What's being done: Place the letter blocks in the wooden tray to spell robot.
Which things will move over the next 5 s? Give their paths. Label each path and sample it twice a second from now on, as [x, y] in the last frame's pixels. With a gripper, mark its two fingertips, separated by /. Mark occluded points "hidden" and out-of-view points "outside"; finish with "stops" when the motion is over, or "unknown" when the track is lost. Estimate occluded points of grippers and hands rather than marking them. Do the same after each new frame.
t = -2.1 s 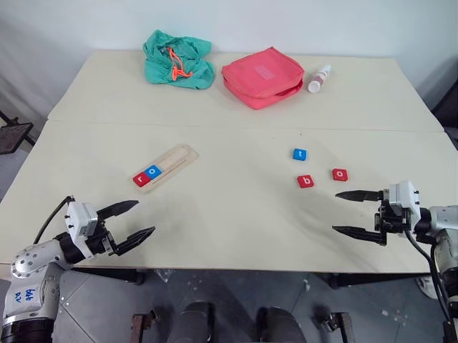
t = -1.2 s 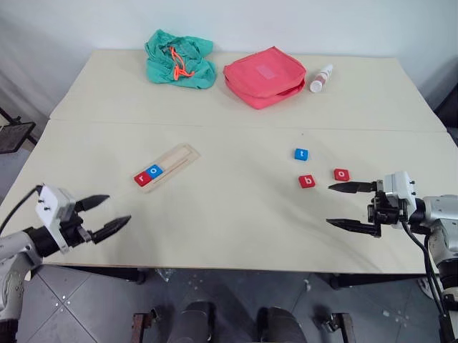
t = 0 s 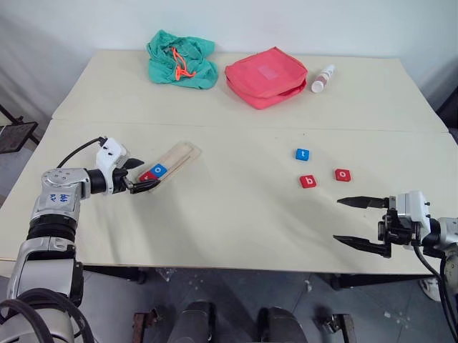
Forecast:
wooden tray: [170, 166] [170, 170] [170, 169] [170, 169] [171, 168] [188, 180] [225, 199] [248, 211] [256, 216] stops
red letter r block: [148, 178] [150, 184] [150, 184] [151, 184] [151, 183] [163, 191] [196, 203] [218, 209] [226, 213] stops
blue letter o block: [158, 171] [160, 175] [160, 175] [161, 175] [161, 174] [175, 184] [210, 200] [233, 208] [241, 213] stops
left gripper: [145, 162]/[161, 181] [147, 169]/[164, 186] [149, 174]/[167, 190] [150, 173]/[169, 189] [151, 173]/[169, 187] [166, 180]/[178, 199] [203, 191]/[207, 216] [228, 197]/[227, 225] [235, 197]/[233, 226] [225, 182]/[225, 215] [202, 182]/[206, 218]
right gripper: [336, 201]/[333, 236] [337, 202]/[333, 237] [336, 196]/[331, 230] [336, 194]/[330, 228] [333, 193]/[328, 226] [330, 193]/[326, 227] [335, 203]/[332, 237] [342, 210]/[337, 243] [348, 209]/[340, 243] [354, 201]/[341, 229] [361, 194]/[337, 211]

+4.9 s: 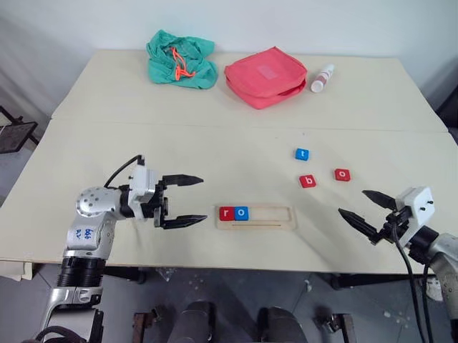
red letter b block: [308, 181] [306, 181] [304, 180] [305, 181] [303, 180] [301, 179] [302, 181] [324, 202] [325, 209] [322, 210] [318, 210]
red letter o block: [343, 174] [341, 174] [339, 173] hidden hidden hidden [336, 172] stops
left gripper: [204, 180]/[208, 216] [196, 190]/[200, 225] [195, 190]/[199, 226] [195, 190]/[200, 226] [195, 192]/[201, 228] [195, 192]/[201, 228] [194, 197]/[199, 234] [189, 195]/[191, 232] [187, 193]/[189, 231] [186, 196]/[189, 233] [183, 200]/[186, 238]
right gripper: [362, 191]/[338, 209] [358, 202]/[334, 221] [355, 201]/[330, 219] [333, 171]/[306, 180] [320, 174]/[294, 179] [316, 177]/[290, 181] [312, 181]/[294, 184] [333, 204]/[317, 206] [333, 207]/[321, 217] [331, 202]/[323, 224] [328, 194]/[328, 224]

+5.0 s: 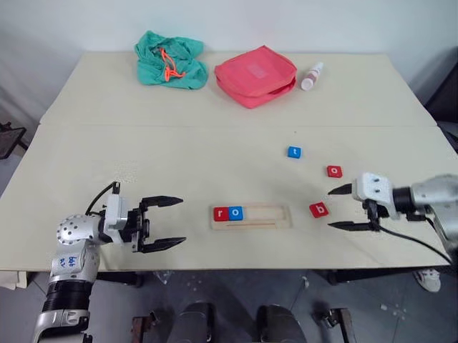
red letter b block: [318, 210] [318, 210] [309, 204] [289, 203] [264, 209] [252, 210] stops
left gripper: [183, 200]/[186, 238] [179, 205]/[184, 245] [180, 199]/[186, 238] [181, 198]/[186, 237] [181, 201]/[185, 239] [181, 202]/[185, 240] [181, 200]/[186, 238] [182, 197]/[188, 234] [182, 192]/[188, 229] stops
right gripper: [328, 194]/[328, 224] [318, 194]/[322, 220] [311, 195]/[313, 212] [292, 196]/[293, 211] [267, 202]/[269, 217] [255, 202]/[257, 218] [258, 197]/[259, 218] [269, 187]/[266, 218] [350, 177]/[327, 197] [366, 191]/[337, 204] [358, 183]/[332, 192]

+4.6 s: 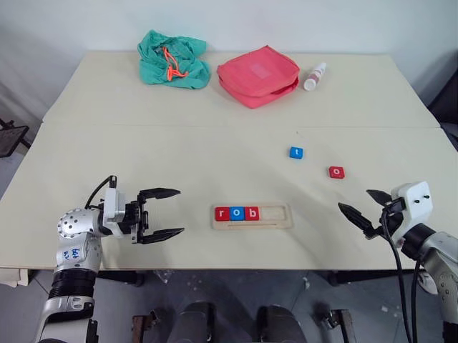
red letter o block: [336, 172] [335, 173] [335, 173] [330, 182] [322, 200] [317, 208] [317, 208] [316, 207] [303, 207] [276, 211] [266, 213]
right gripper: [366, 190]/[338, 203] [356, 181]/[330, 189] [346, 172]/[323, 175] [337, 180]/[321, 181] [331, 195]/[309, 197] [328, 198]/[301, 207] [321, 196]/[308, 221] [320, 196]/[316, 219] [305, 200]/[304, 215] [278, 204]/[279, 220] [267, 202]/[269, 225]

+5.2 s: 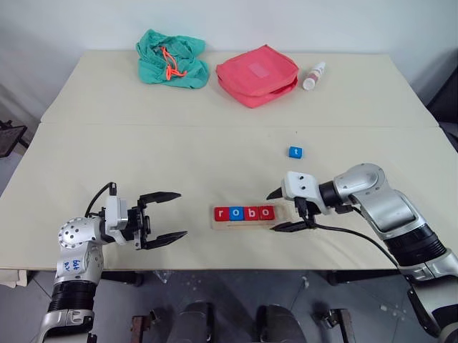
blue letter t block: [296, 152] [296, 152] [294, 152] [296, 152] [291, 151] [286, 151] [293, 160] [314, 188] [314, 193] [315, 198] [315, 202]
left gripper: [182, 194]/[188, 232] [185, 191]/[190, 228] [185, 189]/[190, 225] [186, 186]/[192, 222] [185, 189]/[190, 226] [184, 191]/[190, 228] [185, 191]/[190, 228] [185, 192]/[190, 229] [185, 192]/[189, 230] [185, 193]/[189, 230] [182, 196]/[188, 233]
right gripper: [266, 199]/[270, 229] [277, 194]/[275, 226] [327, 184]/[309, 204] [323, 154]/[299, 165] [305, 149]/[283, 157] [292, 147]/[275, 152] [300, 158]/[286, 161] [320, 186]/[306, 191] [320, 187]/[309, 201] [319, 188]/[311, 211] [317, 189]/[314, 217]

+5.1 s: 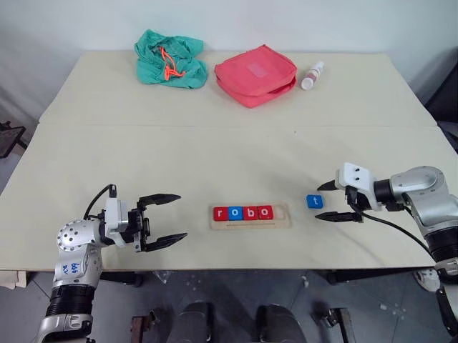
blue letter t block: [314, 202] [301, 202] [281, 209] [281, 209] [281, 209] [281, 209] [281, 210] stops
left gripper: [181, 197]/[188, 234] [181, 192]/[188, 229] [180, 191]/[188, 228] [181, 191]/[188, 228] [181, 190]/[188, 227] [181, 191]/[188, 228] [181, 191]/[188, 228] [182, 190]/[189, 226] stops
right gripper: [316, 189]/[314, 217] [303, 194]/[301, 209] [283, 202]/[283, 217] [287, 195]/[286, 208] [290, 189]/[289, 198] [281, 196]/[281, 199] [278, 199]/[279, 201] [283, 200]/[284, 202] [291, 202]/[291, 204] [293, 204]/[293, 206] [286, 208]/[286, 211]

